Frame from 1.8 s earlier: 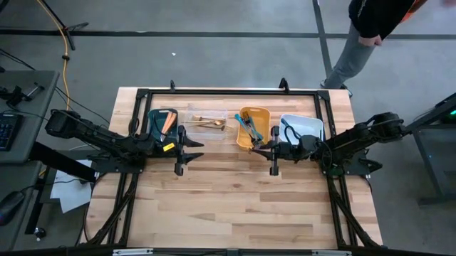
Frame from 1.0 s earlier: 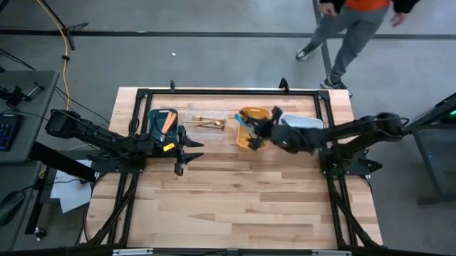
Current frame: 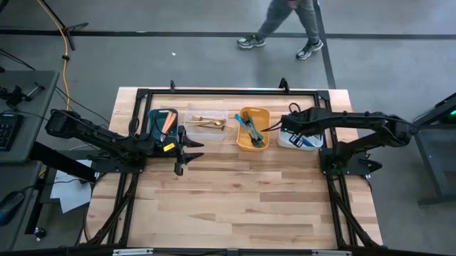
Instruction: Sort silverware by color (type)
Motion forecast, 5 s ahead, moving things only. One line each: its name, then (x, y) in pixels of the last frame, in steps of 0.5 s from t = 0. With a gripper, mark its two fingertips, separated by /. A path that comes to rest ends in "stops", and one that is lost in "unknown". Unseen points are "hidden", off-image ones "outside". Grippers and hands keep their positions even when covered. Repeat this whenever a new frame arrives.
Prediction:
robot's right gripper: (306, 127)/(306, 127) (301, 132)/(301, 132) (301, 134)/(302, 133) (302, 131)/(303, 129) (263, 133)/(264, 130) (256, 151)/(256, 147) (251, 154)/(251, 151) (251, 154)/(251, 151) (273, 139)/(274, 135) (278, 133)/(279, 129) (278, 116)/(280, 113)

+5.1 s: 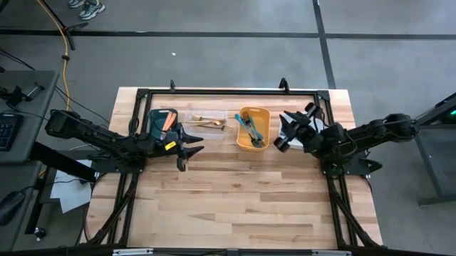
robot's right gripper: (280, 115)/(283, 112) (288, 91)/(292, 89) (280, 91)/(284, 89) (260, 125)/(261, 122) (250, 147)/(249, 144) (245, 149)/(245, 146) stops

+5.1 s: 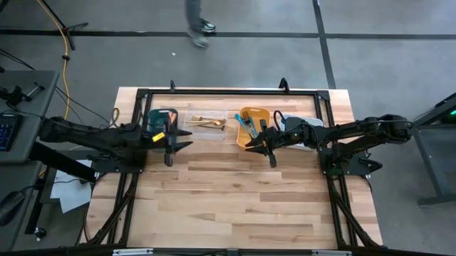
robot's left gripper: (193, 134)/(194, 141) (180, 140)/(179, 148) stops
robot's right gripper: (245, 150)/(245, 147) (246, 150)/(245, 147) (246, 150)/(245, 147) (246, 150)/(245, 147) (249, 150)/(248, 147) (259, 148)/(259, 145) (273, 146)/(272, 144) (281, 148)/(280, 146) (281, 151)/(280, 148) (280, 146)/(280, 144) (280, 146)/(280, 144)

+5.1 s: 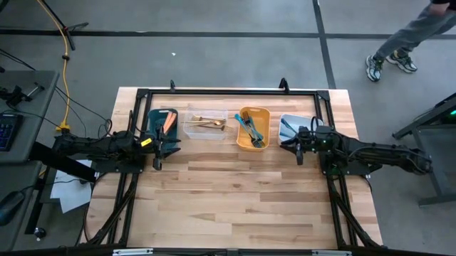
robot's right gripper: (280, 146)/(280, 144) (284, 140)/(284, 138) stops

